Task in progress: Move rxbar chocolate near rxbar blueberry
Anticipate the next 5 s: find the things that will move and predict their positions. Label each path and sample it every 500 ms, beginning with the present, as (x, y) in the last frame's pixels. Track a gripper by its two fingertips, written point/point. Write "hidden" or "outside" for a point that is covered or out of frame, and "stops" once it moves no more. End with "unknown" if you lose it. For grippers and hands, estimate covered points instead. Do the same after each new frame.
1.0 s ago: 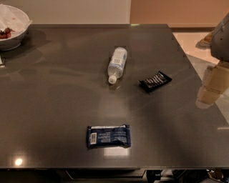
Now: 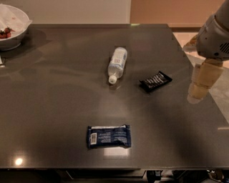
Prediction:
black chocolate RXBAR: (155, 82) (155, 82) (155, 82) (155, 82) (155, 82) (155, 82) (156, 83) (156, 84) (155, 86) (151, 93) (146, 102)
robot gripper: (192, 102)/(184, 49) (180, 103)/(171, 56) (172, 102)/(160, 59) (166, 100)/(152, 63) (163, 97)/(150, 68) (160, 95)/(148, 73) (157, 90)/(149, 78) (156, 90)/(149, 80) (154, 92)/(147, 81) (151, 99)/(142, 88) (147, 109)/(137, 96)

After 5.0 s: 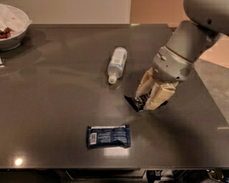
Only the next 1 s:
black chocolate RXBAR: (146, 102) (144, 114) (142, 126)
robot gripper: (147, 109)/(137, 96) (145, 122)/(134, 107) (143, 135)/(132, 119)

